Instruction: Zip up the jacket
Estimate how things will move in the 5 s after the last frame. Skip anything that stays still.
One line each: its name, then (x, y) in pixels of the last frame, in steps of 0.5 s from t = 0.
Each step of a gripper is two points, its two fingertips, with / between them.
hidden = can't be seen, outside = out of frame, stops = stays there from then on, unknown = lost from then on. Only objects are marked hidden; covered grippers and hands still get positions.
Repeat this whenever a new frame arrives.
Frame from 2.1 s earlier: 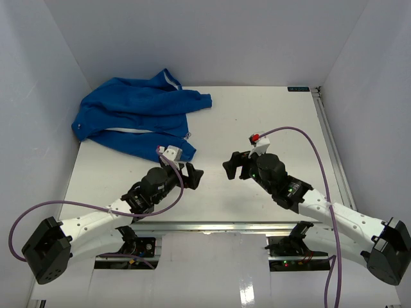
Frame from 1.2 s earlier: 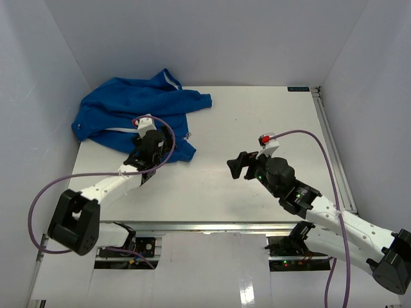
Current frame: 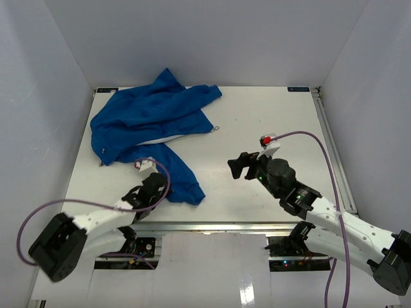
blue jacket with grey lining: (152, 131) (152, 132) (152, 132) (160, 133) (176, 137) (195, 151) (208, 141) (196, 146) (208, 156) (204, 161) (200, 161)
robot's left gripper: (169, 184)/(169, 184) (156, 179)/(169, 171) (149, 175)/(161, 166) (156, 169)/(159, 167) (156, 169)/(156, 169) (152, 167)/(152, 167) (138, 137)/(138, 137) (132, 124)/(132, 124) (127, 161)/(135, 155) (137, 146)/(151, 137) (148, 163)/(159, 156)
robot's right gripper: (228, 161)/(247, 157) (198, 143)/(216, 135) (188, 135)/(201, 124) (189, 137)/(197, 131) (221, 143)/(221, 143) (243, 156)/(243, 156) (255, 116)/(255, 116) (261, 119)/(261, 119) (279, 129)/(279, 129) (276, 134)/(292, 137) (258, 153)/(273, 154)

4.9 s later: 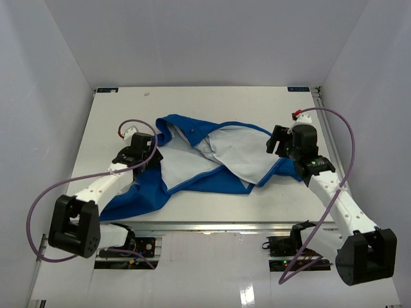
robot's left gripper: (145, 163)/(158, 156) (156, 135)/(161, 132) (126, 119)/(136, 110) (114, 133)/(123, 123) (119, 138)/(127, 128) (121, 139)/(129, 130) (125, 142)/(132, 133) (127, 144)/(134, 136) (128, 148)/(136, 140) (132, 146)/(139, 138) (138, 142)/(145, 134)
robot's right gripper: (267, 143)/(283, 145) (230, 166)/(243, 161) (188, 157)/(199, 149) (157, 155)/(166, 149) (160, 161)/(169, 155) (157, 167)/(165, 160) (166, 162)/(166, 162) (175, 158)/(175, 158) (196, 154)/(196, 154) (224, 167)/(224, 167) (223, 177)/(223, 177)

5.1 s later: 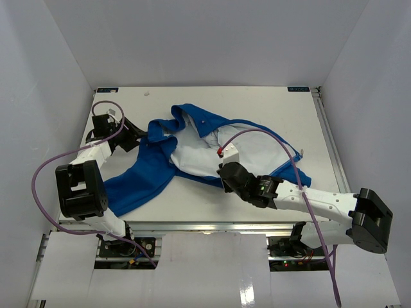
blue jacket with grey lining: (204, 158) (204, 158) (204, 158) (204, 158) (204, 160) (204, 163) (204, 165) stops
robot's left gripper: (140, 142)/(146, 134) (140, 141)/(147, 132) (143, 140)/(150, 131) (151, 136)/(151, 136) (126, 120)/(126, 120) (122, 123)/(122, 123) (132, 130)/(132, 130) (129, 120)/(136, 114) (127, 143)/(135, 136) (131, 157)/(138, 150) (141, 168)/(148, 162)
robot's right gripper: (223, 177)/(223, 177) (224, 178)/(224, 178) (223, 177)/(223, 177) (226, 179)/(226, 179) (236, 182)/(236, 182) (233, 187)/(233, 187) (238, 183)/(238, 183) (237, 177)/(249, 177) (219, 188)/(231, 182) (195, 212)/(202, 200) (194, 216)/(200, 204)

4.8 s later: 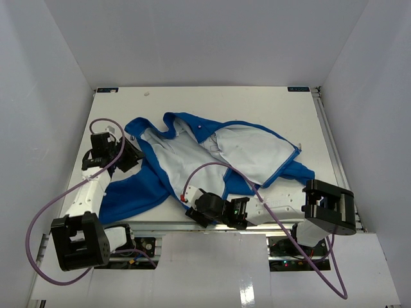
blue jacket with grey lining: (204, 166) (204, 166) (203, 161) (197, 146) (194, 145) (193, 146) stops
robot's left gripper: (137, 162)/(144, 155) (148, 168)/(148, 168) (142, 152)/(142, 152) (137, 125)/(139, 123) (123, 119)/(133, 111) (166, 152)/(176, 148) (177, 156)/(187, 153) (182, 156)/(191, 153) (186, 163)/(197, 162) (195, 161)/(206, 163) (199, 163)/(209, 166)
robot's right gripper: (195, 216)/(201, 204) (194, 212)/(200, 202) (202, 190)/(202, 190) (195, 176)/(195, 175) (194, 177)/(194, 177) (194, 183)/(194, 183) (197, 181)/(200, 179) (206, 180)/(211, 177) (226, 164)/(238, 162) (273, 152)/(286, 158) (290, 163)/(301, 173)

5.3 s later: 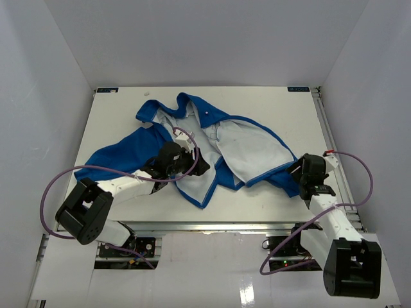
robot's right gripper: (292, 167)/(303, 178) (292, 161)/(301, 170) (293, 162)/(293, 162) (290, 138)/(290, 138) (274, 143)/(282, 146) (288, 154)/(295, 162) (285, 157)/(291, 165) (291, 153)/(291, 153) (251, 148)/(252, 148) (229, 187)/(234, 185) (229, 193)/(238, 187)

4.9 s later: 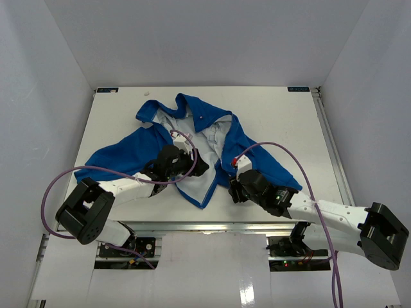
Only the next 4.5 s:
robot's left gripper: (198, 164)/(208, 166) (206, 168)/(215, 171) (203, 169)/(213, 170) (197, 171)/(208, 172) (197, 170)/(207, 171) (196, 170)/(207, 171) (196, 170)/(207, 171) (202, 169)/(211, 170) (216, 173)/(222, 175) (223, 175)/(224, 176)
robot's right gripper: (229, 191)/(237, 186) (230, 191)/(239, 187) (219, 180)/(228, 177) (221, 182)/(230, 180) (223, 182)/(229, 180) (222, 181)/(224, 181) (225, 178)/(225, 178) (228, 182)/(228, 182) (224, 181)/(224, 181) (223, 183)/(223, 183)

